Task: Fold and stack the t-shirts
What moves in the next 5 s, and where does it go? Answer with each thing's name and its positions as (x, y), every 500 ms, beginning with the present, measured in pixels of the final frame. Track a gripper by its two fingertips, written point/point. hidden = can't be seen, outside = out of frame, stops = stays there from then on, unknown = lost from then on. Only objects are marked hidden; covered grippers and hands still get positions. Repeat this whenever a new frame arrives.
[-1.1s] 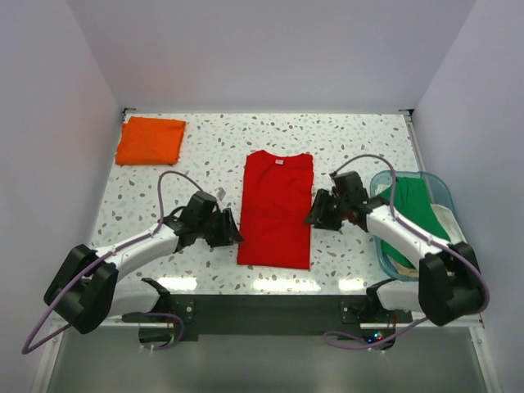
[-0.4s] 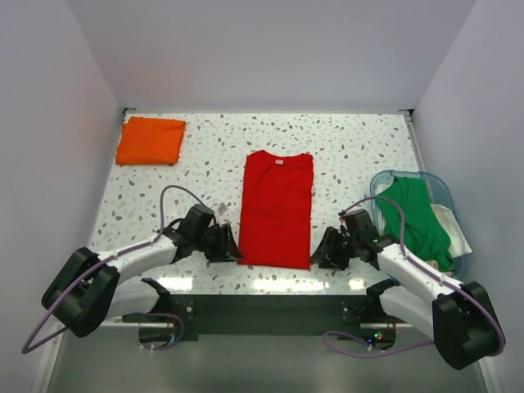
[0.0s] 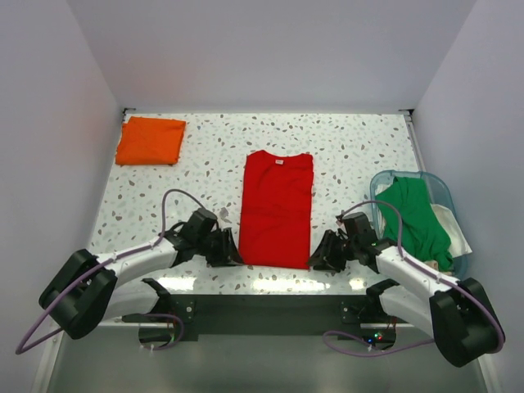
red t-shirt: (277, 210) (277, 210) (277, 212) (278, 211) (279, 203) (280, 193) (280, 188) stops
robot's left gripper: (236, 264)/(243, 262) (238, 264)/(243, 263) (242, 267)/(242, 267) (244, 265)/(244, 265) (252, 221)/(252, 221) (254, 178)/(254, 178) (245, 162)/(253, 158) (234, 167)/(246, 160) (237, 182)/(252, 176) (239, 184)/(252, 180) (252, 184)/(254, 184)
robot's right gripper: (306, 263)/(313, 267) (304, 264)/(307, 266) (308, 266)/(308, 266) (314, 265)/(314, 265) (316, 228)/(316, 228) (314, 174)/(314, 174) (307, 152)/(309, 153) (311, 156)/(320, 161) (306, 177)/(317, 180) (309, 184)/(318, 186) (309, 184)/(319, 186)

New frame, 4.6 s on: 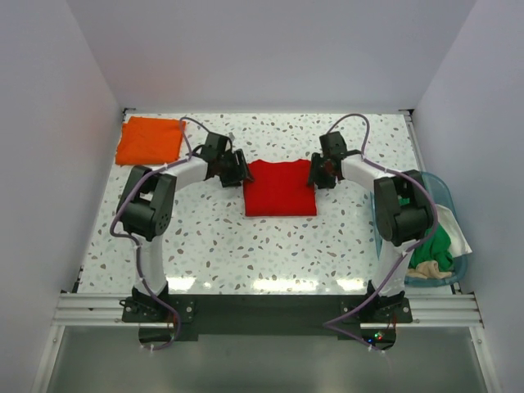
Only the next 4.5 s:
red t-shirt: (280, 188) (280, 188) (234, 162) (193, 143) (178, 137) (170, 134) (165, 129) (157, 132) (153, 137) (153, 137)
robot's left gripper: (242, 184)/(253, 180) (251, 182)/(251, 182) (212, 148)/(212, 148) (170, 121)/(170, 121) (166, 113)/(166, 113) (162, 105)/(162, 105) (152, 100)/(152, 100) (122, 106)/(134, 107) (125, 103)/(154, 99) (213, 155)/(242, 157)
robot's right gripper: (309, 184)/(318, 186) (308, 184)/(318, 186) (302, 191)/(312, 193) (302, 195)/(312, 197) (303, 197)/(313, 198) (303, 197)/(312, 198) (303, 197)/(313, 198) (301, 199)/(311, 200) (301, 197)/(312, 199) (306, 189)/(317, 190)

